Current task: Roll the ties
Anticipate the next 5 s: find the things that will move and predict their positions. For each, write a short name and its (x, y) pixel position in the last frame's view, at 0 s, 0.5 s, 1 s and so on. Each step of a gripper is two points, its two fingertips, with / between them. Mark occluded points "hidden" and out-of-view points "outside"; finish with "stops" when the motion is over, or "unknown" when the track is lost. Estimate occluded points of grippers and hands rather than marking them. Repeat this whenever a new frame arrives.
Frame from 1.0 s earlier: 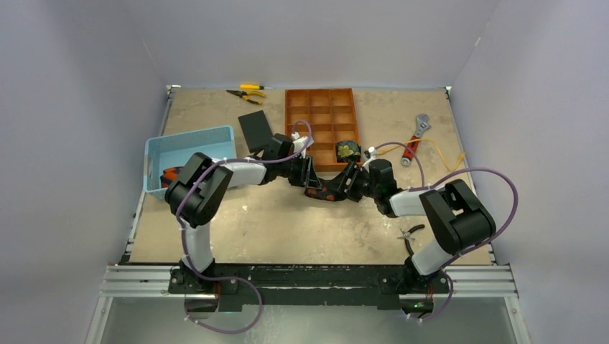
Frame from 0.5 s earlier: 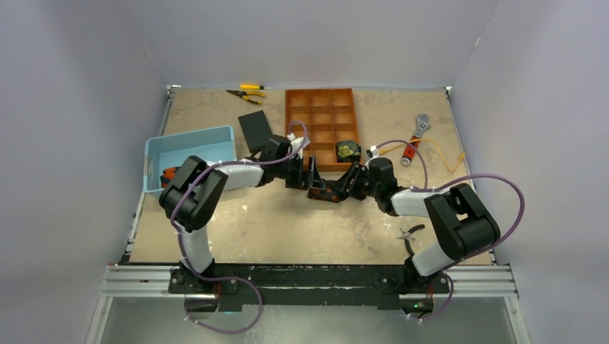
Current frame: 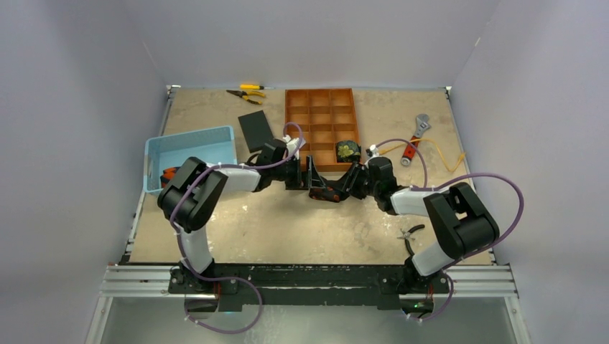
dark tie with orange pattern: (325, 192) (327, 192) (332, 191) (333, 192) (333, 192) (333, 192) (334, 192) (335, 192) (330, 191) (320, 165) (325, 129)
robot's left gripper: (309, 188)/(325, 186) (317, 189)/(327, 188) (322, 190)/(334, 190) (321, 196)/(332, 190) (316, 198)/(330, 186) (322, 193)/(332, 183) (325, 195)/(335, 185) (329, 196)/(333, 193) (321, 196)/(326, 193) (305, 165)/(311, 163) (318, 128)/(324, 126)
robot's right gripper: (334, 185)/(341, 188) (335, 183)/(342, 186) (336, 182)/(343, 184) (337, 181)/(344, 184) (337, 181)/(344, 184) (337, 181)/(344, 184) (337, 181)/(344, 184) (337, 181)/(344, 184) (339, 169)/(353, 173) (345, 163)/(359, 169) (351, 152)/(364, 159)

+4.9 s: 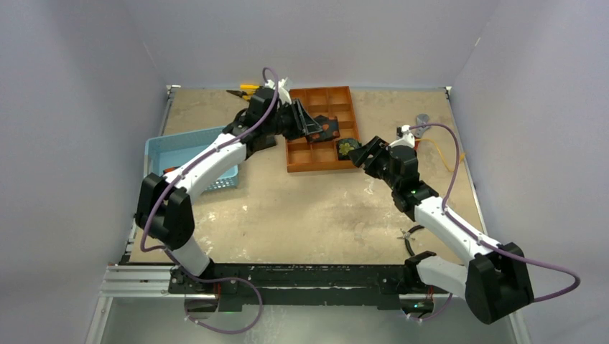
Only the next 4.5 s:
dark tie with orange pattern: (324, 128) (331, 138) (322, 149) (319, 150) (321, 151) stops
robot's left gripper: (315, 131)/(320, 129) (326, 141)/(331, 140) (316, 150)/(321, 149) (311, 151)/(316, 149) (312, 150)/(318, 149) (315, 150)/(322, 149) (319, 151)/(326, 151) (320, 152)/(328, 152) (316, 149)/(340, 148) (314, 135)/(342, 134)
robot's right gripper: (350, 152)/(363, 159) (359, 152)/(372, 159) (358, 155)/(371, 162) (358, 157)/(371, 163) (359, 160)/(369, 167) (361, 163)/(371, 170) stops

